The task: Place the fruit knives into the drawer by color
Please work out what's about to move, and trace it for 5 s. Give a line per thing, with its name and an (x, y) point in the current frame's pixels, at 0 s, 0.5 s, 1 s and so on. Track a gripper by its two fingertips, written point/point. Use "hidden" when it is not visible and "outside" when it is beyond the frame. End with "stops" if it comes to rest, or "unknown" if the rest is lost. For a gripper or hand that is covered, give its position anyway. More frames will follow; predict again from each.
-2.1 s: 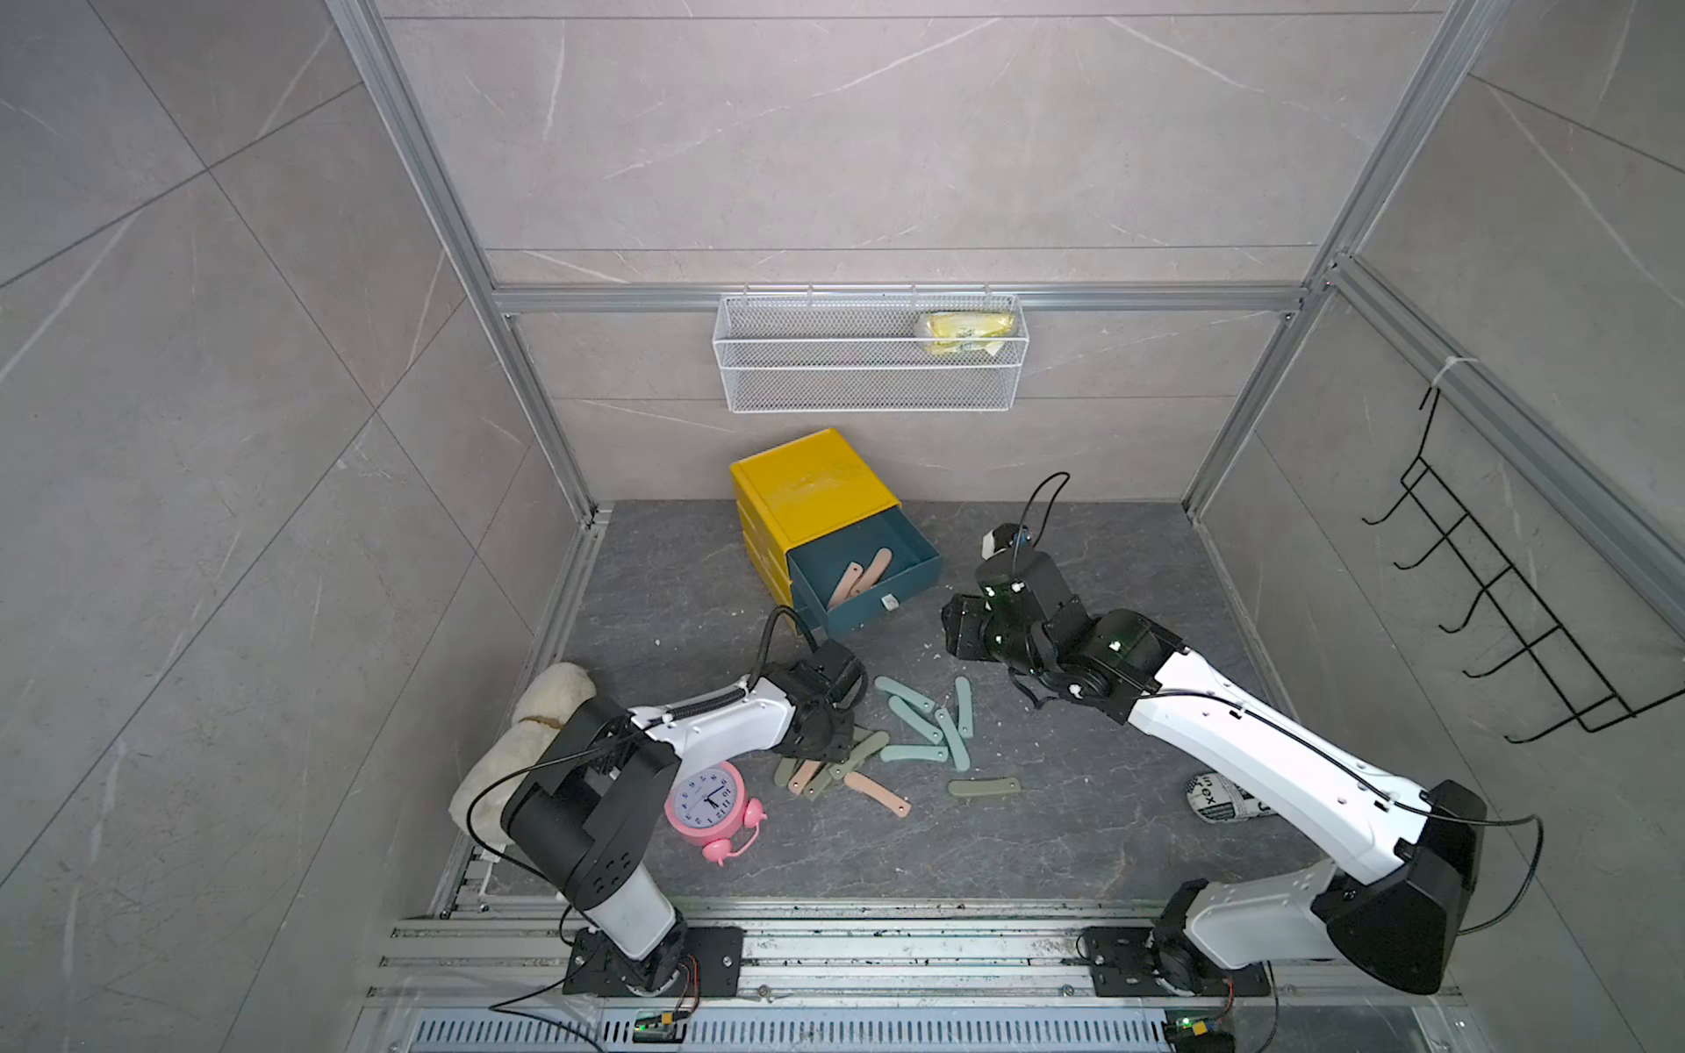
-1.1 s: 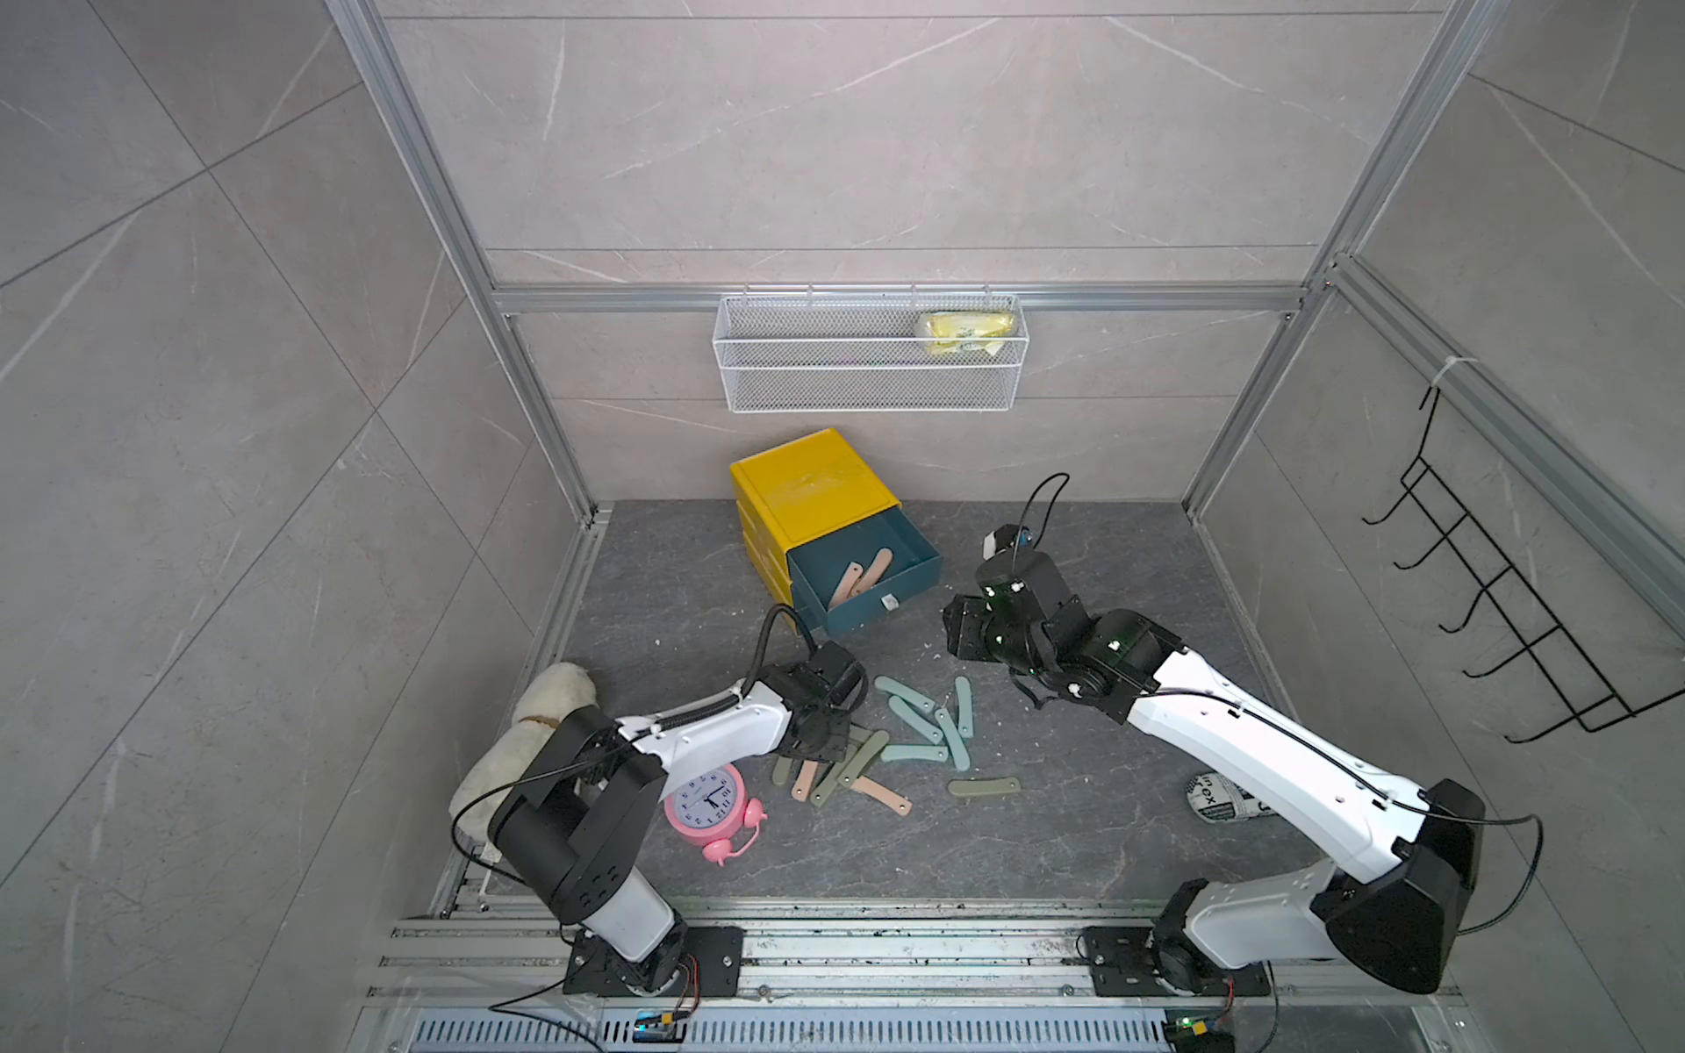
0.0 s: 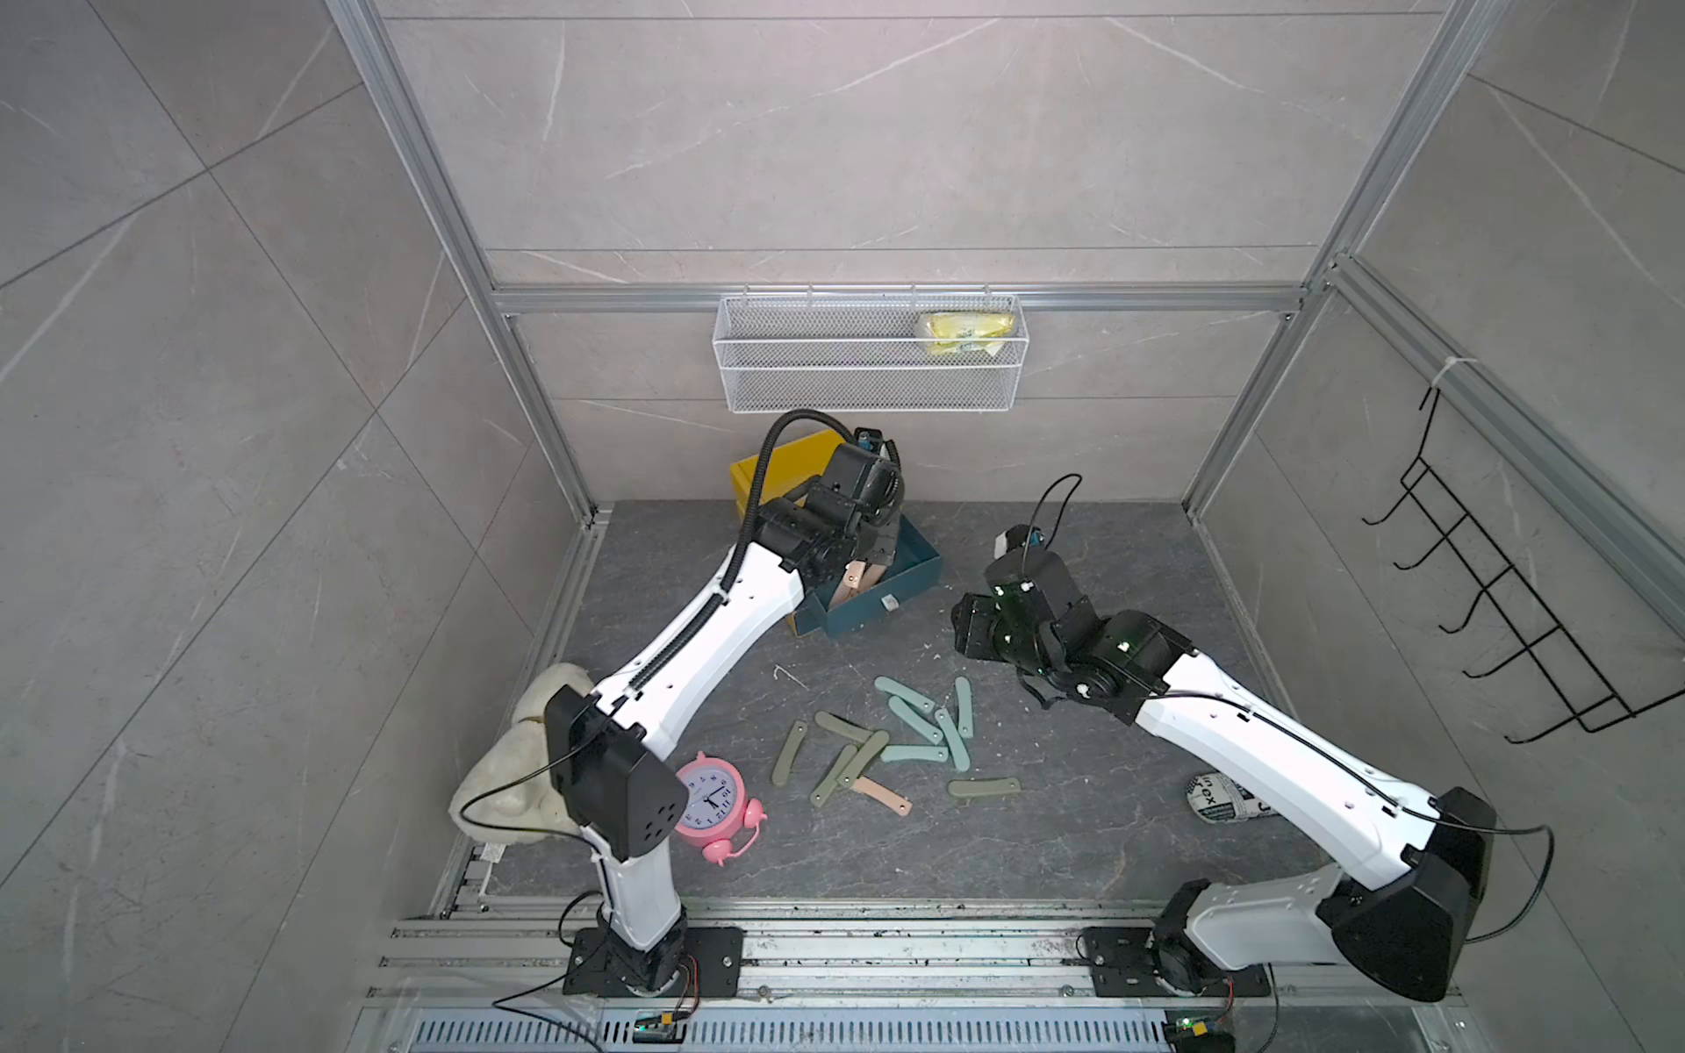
pink fruit knife: (879, 792) (879, 792) (879, 792) (879, 792) (879, 792) hidden (856, 792) (858, 695) (840, 537) (858, 582) (858, 582)
robot's left gripper: (861, 523)/(879, 525) (853, 527)/(882, 532) (842, 522)/(895, 528) (773, 621)/(832, 620) (741, 660)/(801, 655) (737, 666)/(798, 661) (733, 666)/(795, 660) (725, 670)/(787, 664) (723, 670)/(785, 664) (724, 658)/(788, 650) (717, 555)/(780, 539)
robot's right gripper: (953, 612)/(989, 616) (960, 617)/(997, 621) (954, 636)/(990, 639) (866, 796)/(895, 777) (862, 809)/(891, 786) (874, 805)/(886, 795) (862, 827)/(872, 817) (854, 708)/(865, 701) (830, 549)/(843, 547) (849, 545)/(862, 544) (842, 549)/(876, 549)

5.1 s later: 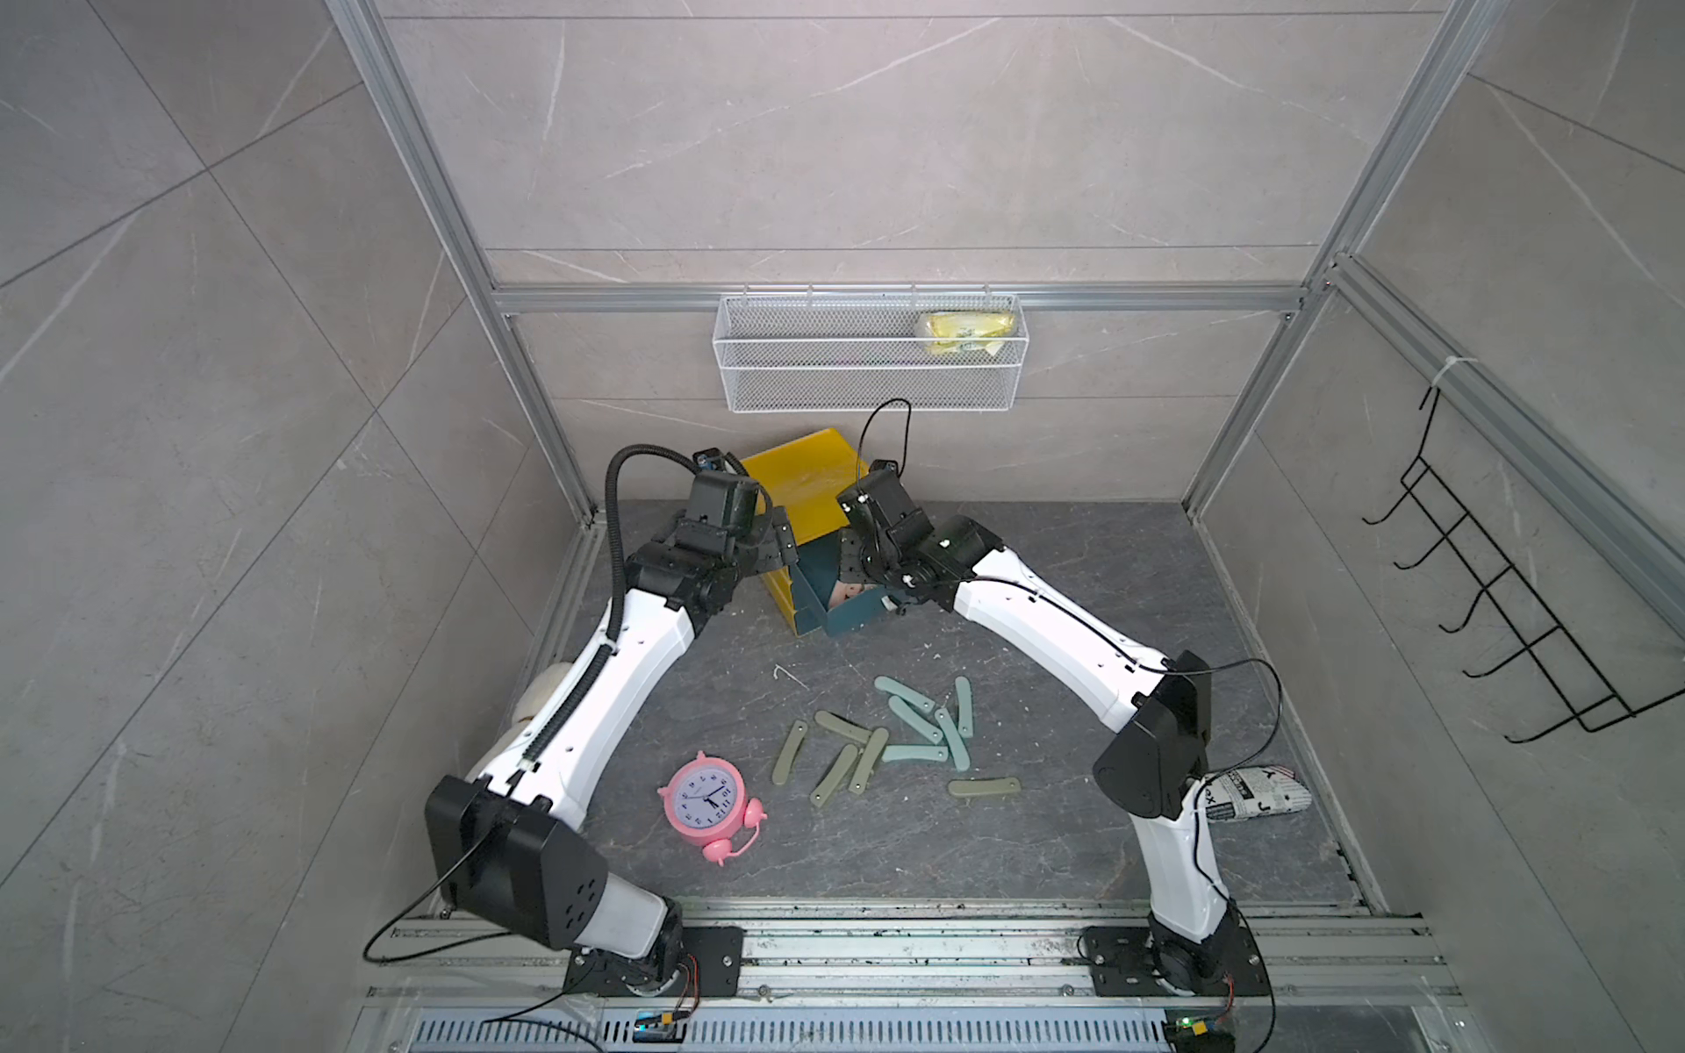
teal drawer: (864, 571) (864, 571) (853, 558) (827, 524) stops
teal drawer: hidden hidden (824, 548) (824, 548) (824, 548) (824, 548) (824, 548) (833, 558) (845, 571) (856, 584) (858, 587)
robot's left gripper: (718, 545)/(780, 529) (732, 516)/(792, 502) (740, 522)/(799, 511) stops
robot's right gripper: (843, 549)/(878, 550) (897, 589)/(938, 598) (871, 583)/(908, 600) (839, 545)/(870, 567) (851, 568)/(874, 589) (846, 564)/(860, 582) (842, 569)/(849, 579) (846, 574)/(846, 575) (871, 607)/(871, 607) (873, 613)/(882, 626) (882, 606)/(901, 626)

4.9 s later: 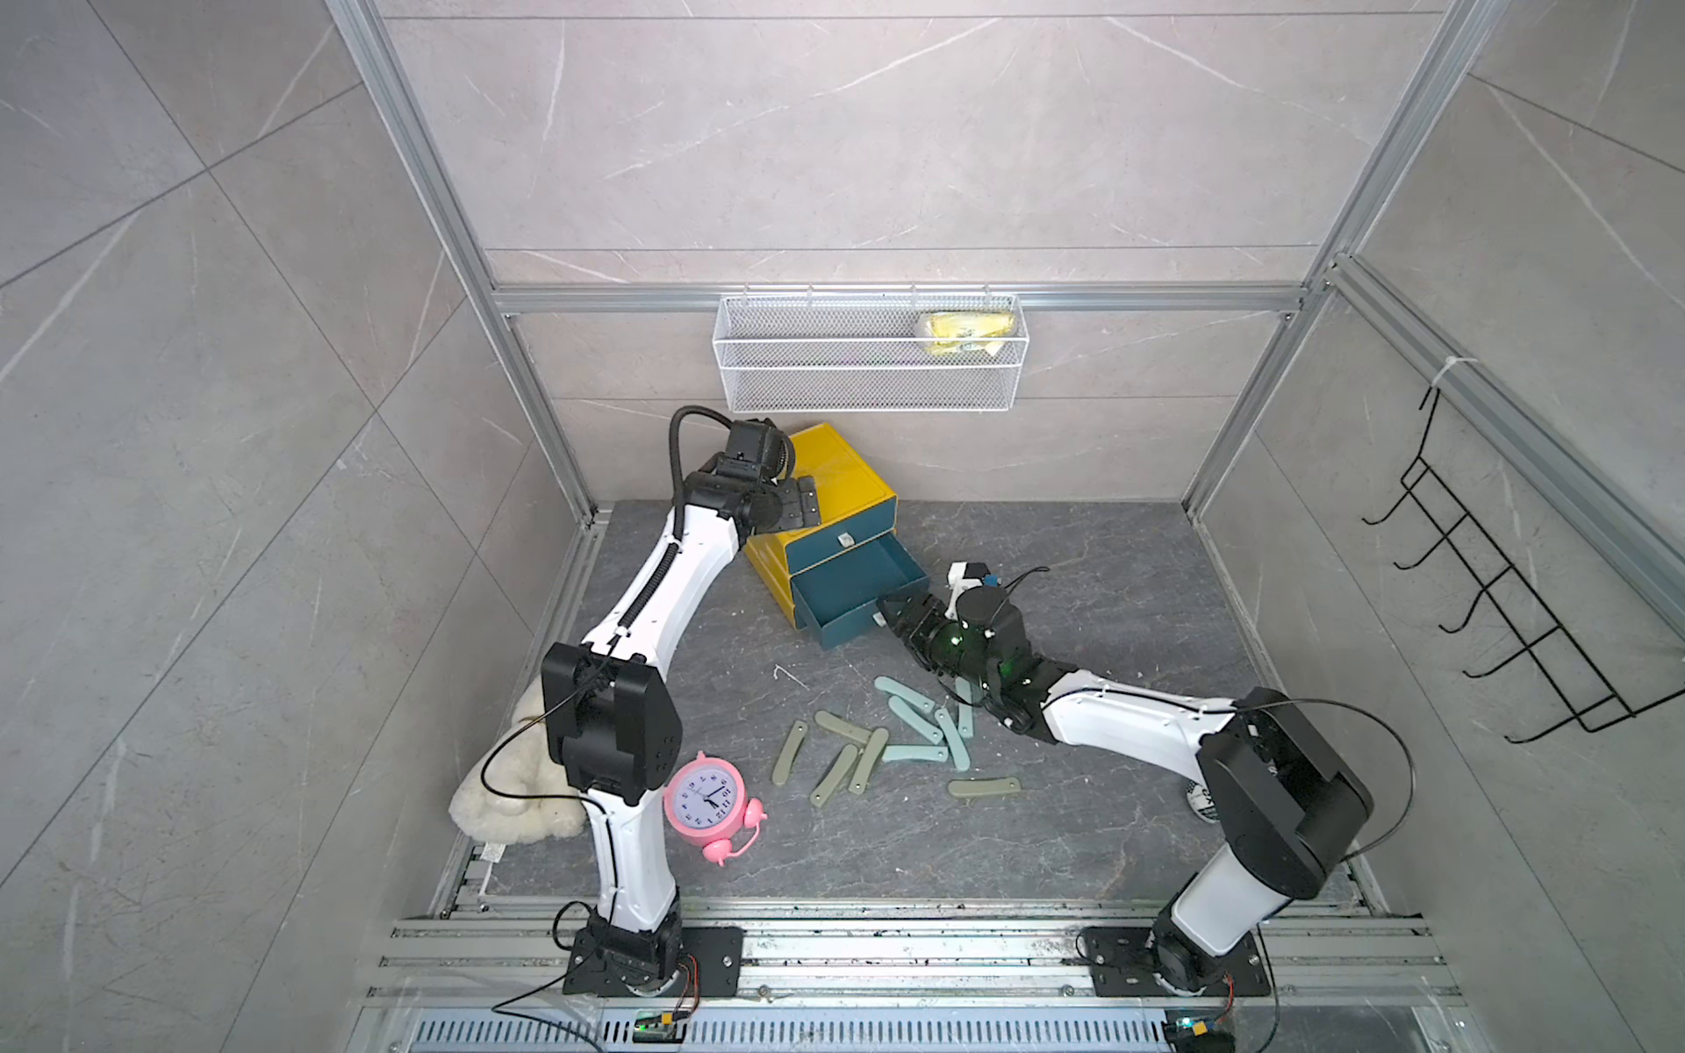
olive green fruit knife: (869, 761) (869, 761) (869, 761) (871, 762) (874, 763) (877, 763) (871, 745) (861, 595) (848, 569) (843, 585) (840, 595)
robot's left gripper: (747, 516)/(809, 505) (727, 573)/(790, 551) (742, 674)/(798, 650) (740, 679)/(795, 656) (741, 678)/(795, 656) (743, 682)/(797, 660) (744, 690)/(799, 667) (749, 705)/(803, 681) (752, 708)/(806, 683) (755, 717)/(808, 691) (784, 726)/(842, 713)
robot's right gripper: (878, 600)/(895, 620) (902, 676)/(933, 687) (866, 764)/(903, 763) (846, 753)/(881, 757) (859, 758)/(890, 764) (873, 760)/(889, 762) (876, 742)/(892, 742) (853, 604)/(870, 605) (848, 569)/(863, 573) (841, 568)/(870, 576) (869, 579)/(899, 588)

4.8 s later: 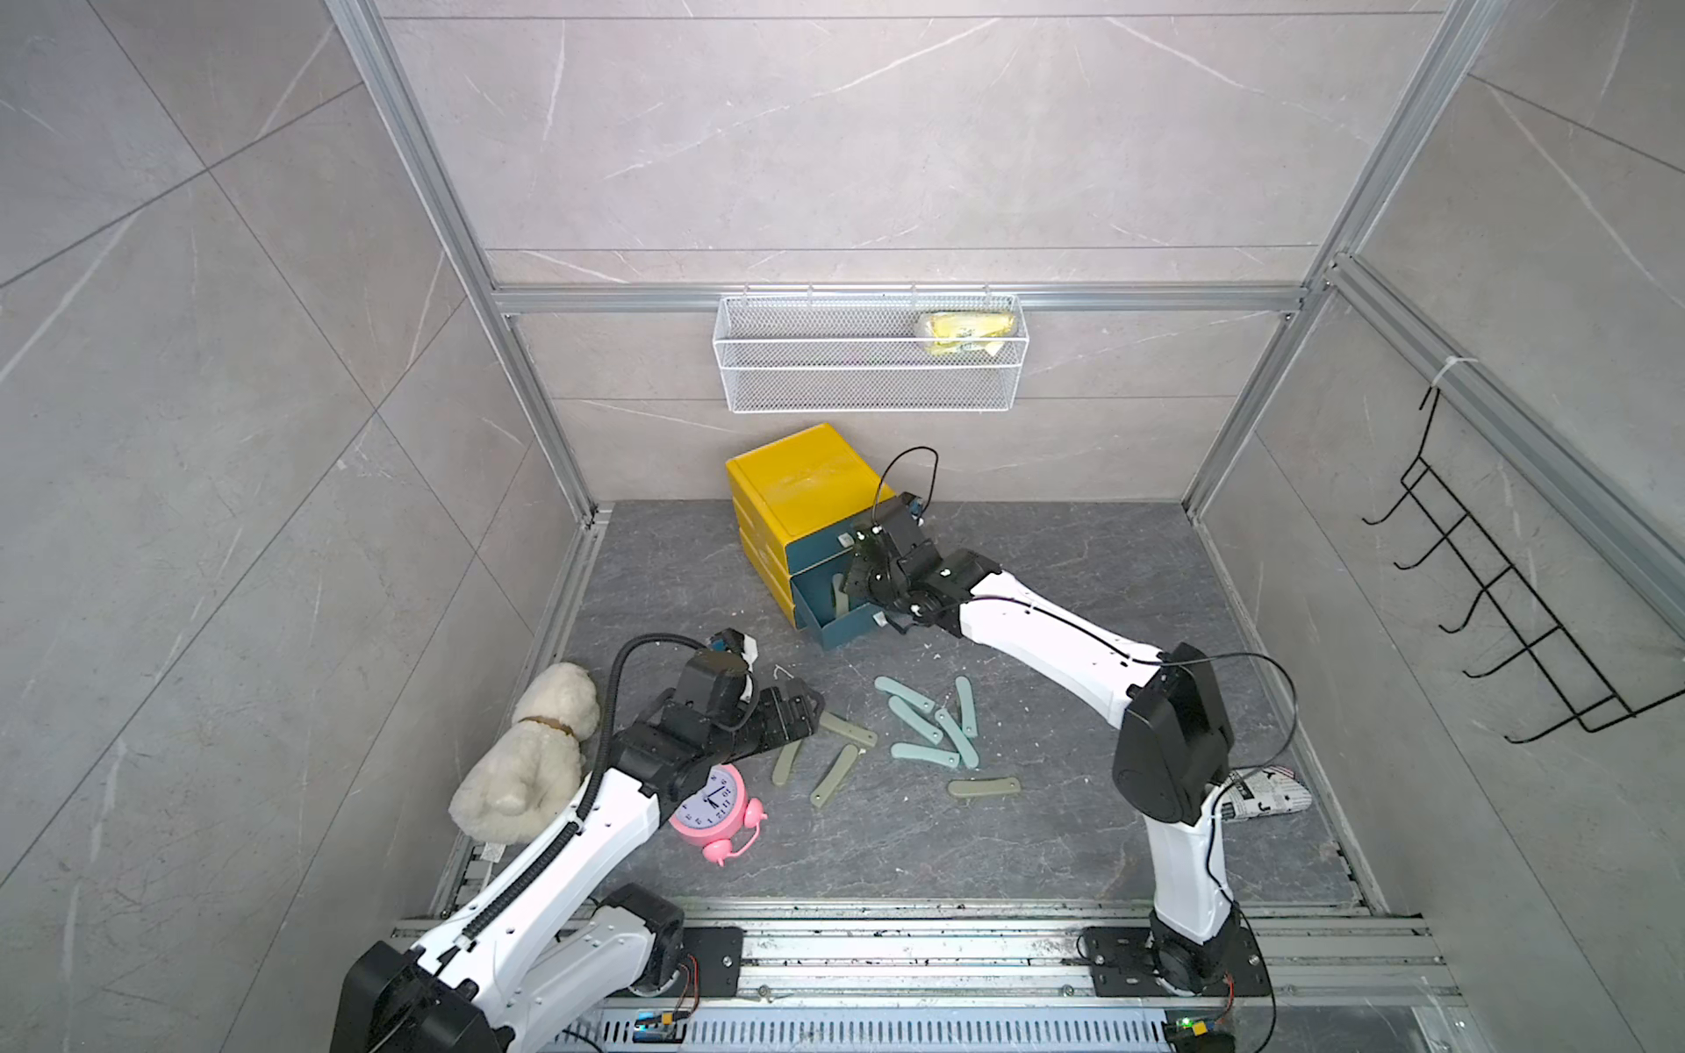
olive green fruit knife: (835, 774) (838, 775) (842, 776) (845, 777) (855, 778) (866, 748) (887, 631) (876, 586) (870, 585) hidden hidden
robot's left gripper: (767, 723)/(823, 702) (817, 751)/(872, 754) (831, 771)/(868, 780) (844, 768)/(871, 778) (855, 768)/(869, 774) (852, 749)/(866, 754) (851, 602)/(866, 605) (849, 568)/(863, 572) (845, 562)/(880, 571) (844, 572)/(903, 582) (820, 677)/(877, 685)
robot's right gripper: (845, 567)/(876, 576) (912, 634)/(943, 642) (940, 654)/(971, 662) (945, 651)/(975, 660) (949, 650)/(980, 659) (954, 650)/(984, 661) (955, 652)/(985, 663) (958, 654)/(988, 665) (954, 658)/(990, 672) (965, 705)/(1002, 717) (958, 756)/(998, 762)

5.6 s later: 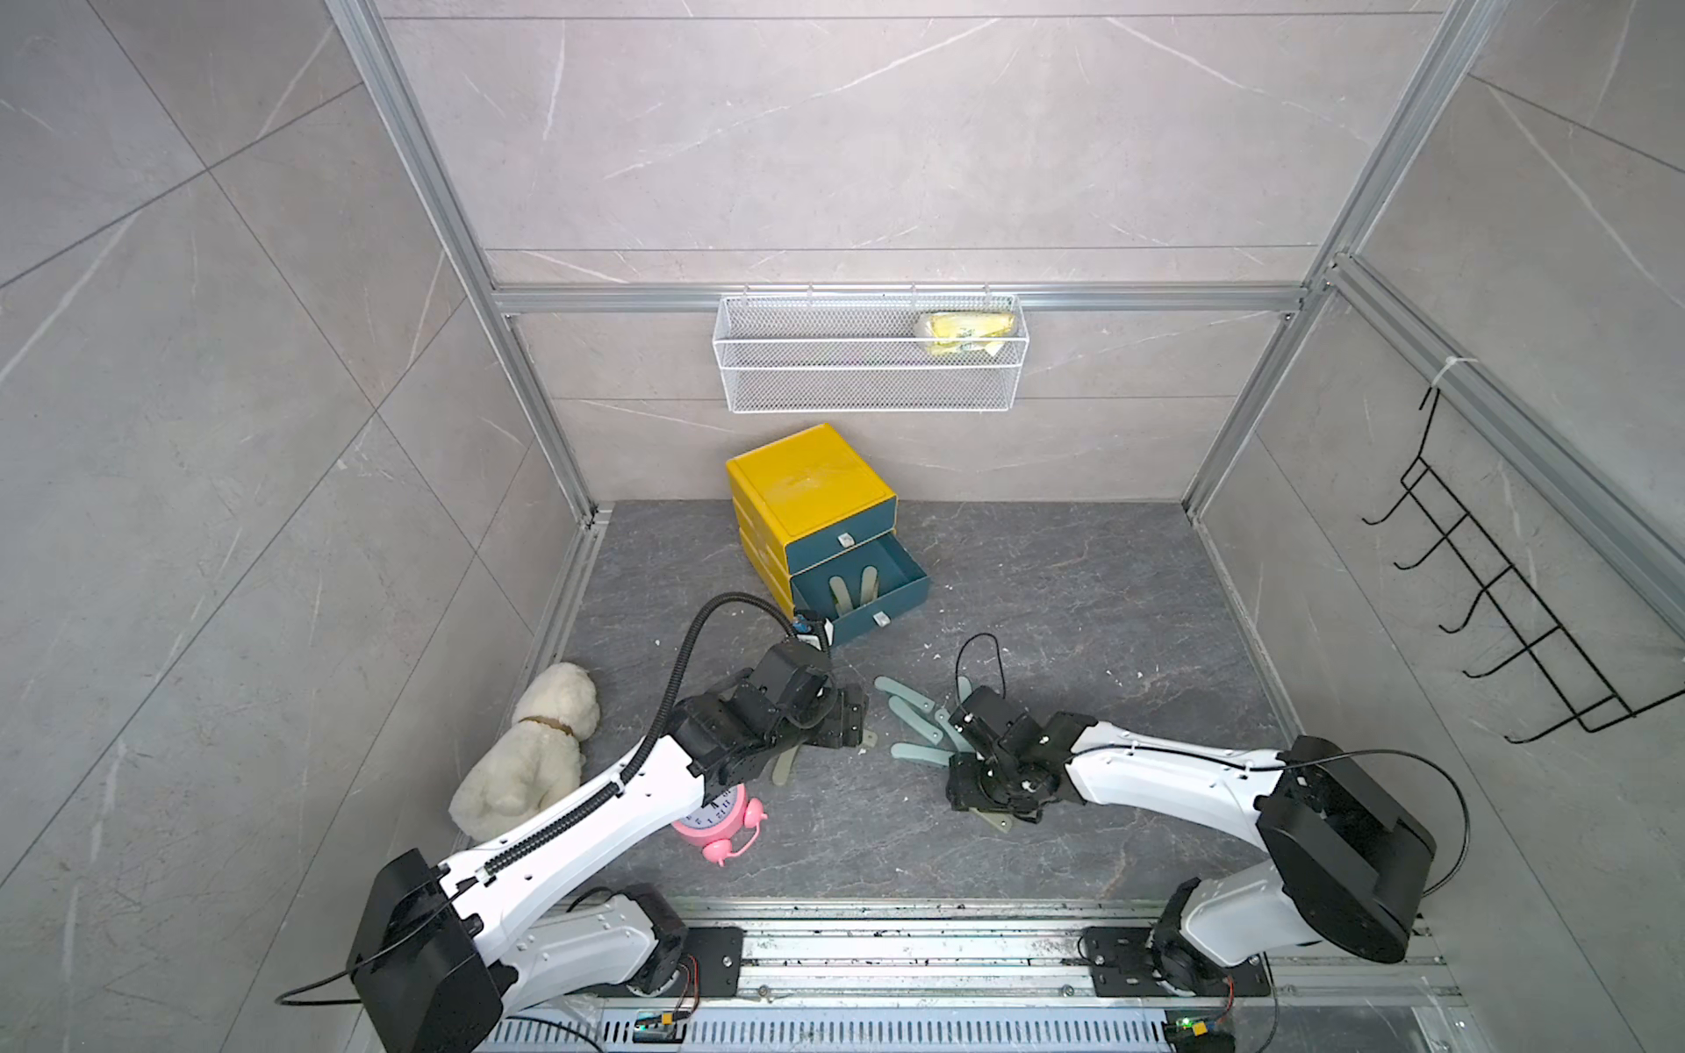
olive green fruit knife: (985, 811) (958, 819) (958, 803) (889, 627) (852, 568) (850, 588) (847, 593) (845, 598) (845, 598) (845, 598) hidden
olive green fruit knife: (790, 753) (790, 753) (790, 753) (790, 753) (790, 753) (790, 753) hidden hidden hidden (814, 717) (837, 627)
robot's left gripper: (808, 696)/(865, 702) (807, 696)/(864, 702) (788, 696)/(850, 700) (763, 716)/(833, 717) (759, 728)/(828, 727) (768, 742)/(829, 742) (773, 758)/(814, 757) (775, 755)/(807, 754) (790, 755)/(805, 754) (797, 703)/(813, 702) (834, 578)/(851, 579)
robot's right gripper: (948, 794)/(985, 796) (953, 821)/(971, 816) (957, 798)/(971, 795) (873, 614)/(887, 613) (844, 569)/(860, 572) (842, 567)/(872, 575) (895, 600)/(923, 607) (909, 619)/(937, 626) (911, 621)/(938, 628) (916, 637)/(942, 644) (921, 646)/(947, 654)

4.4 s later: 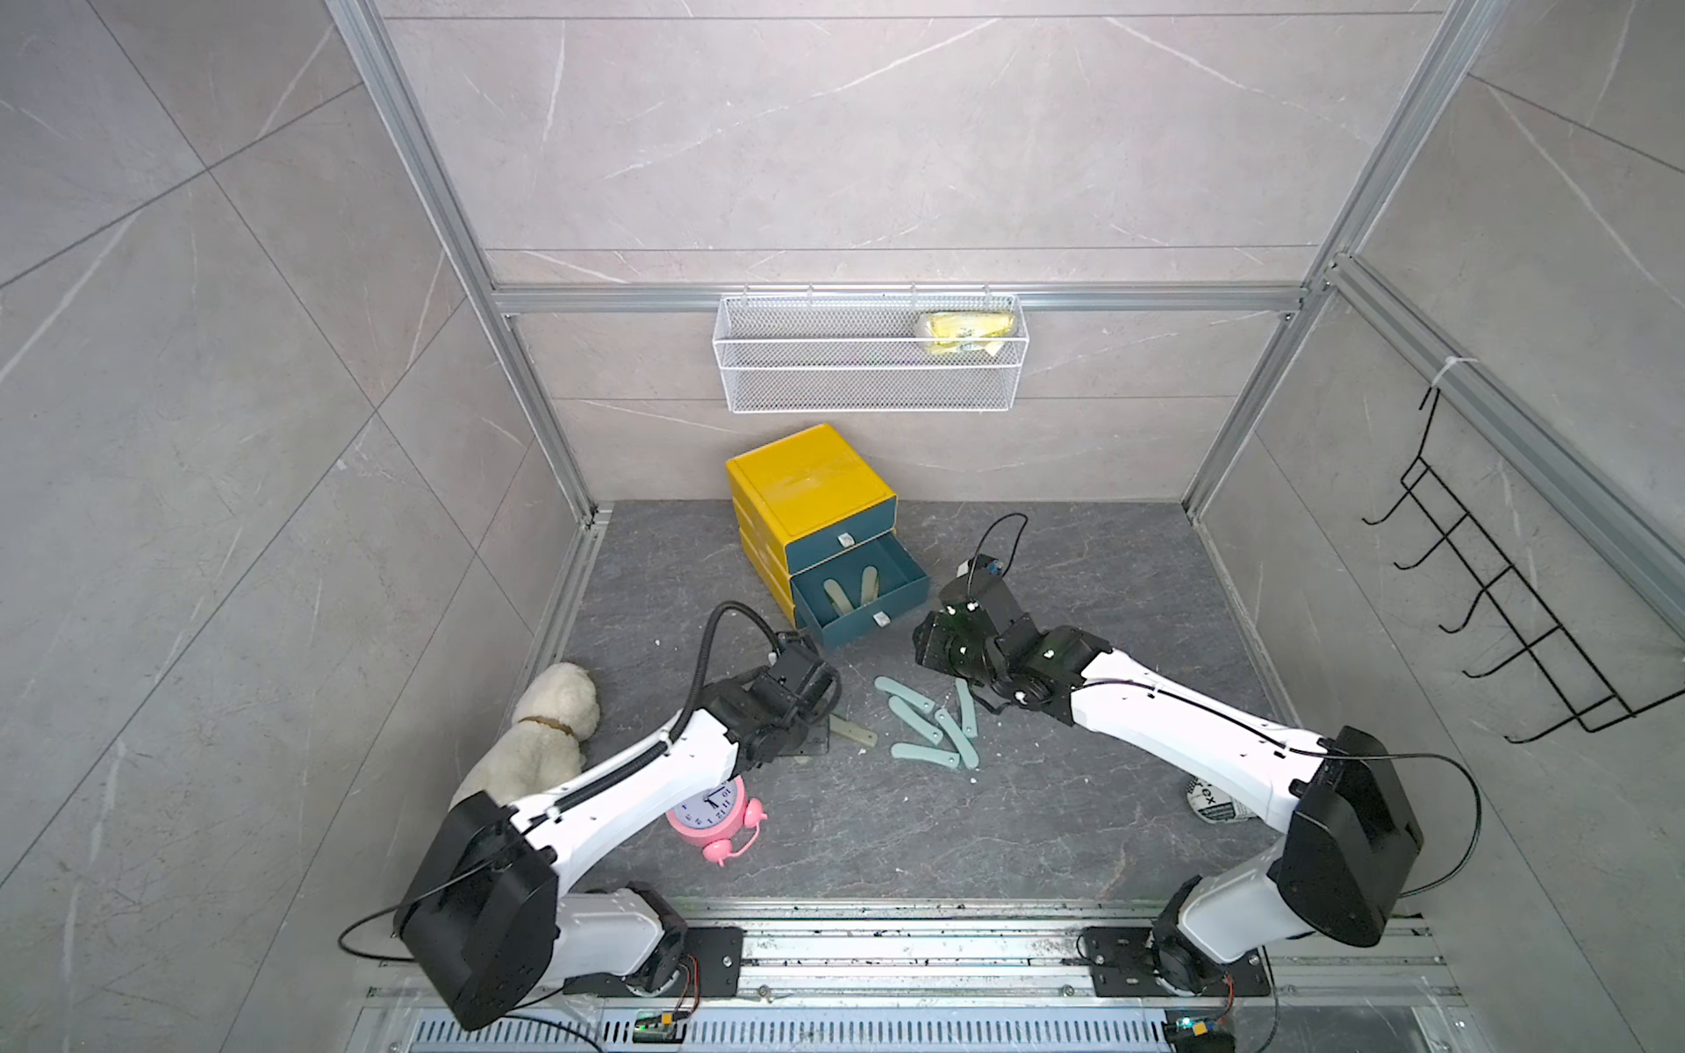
olive green fruit knife: (808, 740) (837, 627) hidden hidden hidden (827, 605) stops
olive green fruit knife: (845, 729) (845, 729) (845, 729) (845, 729) (845, 729) (845, 729) (846, 728) (848, 726) (850, 724) (859, 591) (856, 575)
robot's left gripper: (793, 727)/(809, 726) (825, 602)/(841, 602) (844, 571)/(858, 572) (837, 576)/(869, 581) (810, 555)/(873, 557) (755, 654)/(817, 649) (726, 679)/(789, 666) (720, 678)/(784, 665) (720, 679)/(784, 666) (723, 692)/(787, 679) (709, 641)/(777, 620)
robot's right gripper: (914, 633)/(941, 640) (920, 646)/(946, 654) (925, 649)/(951, 657) (920, 661)/(949, 670) (857, 690)/(890, 686) (822, 713)/(854, 701) (832, 740)/(861, 726) (845, 737)/(857, 729) (849, 730)/(862, 723) (848, 605)/(862, 602) (847, 580)/(860, 581)

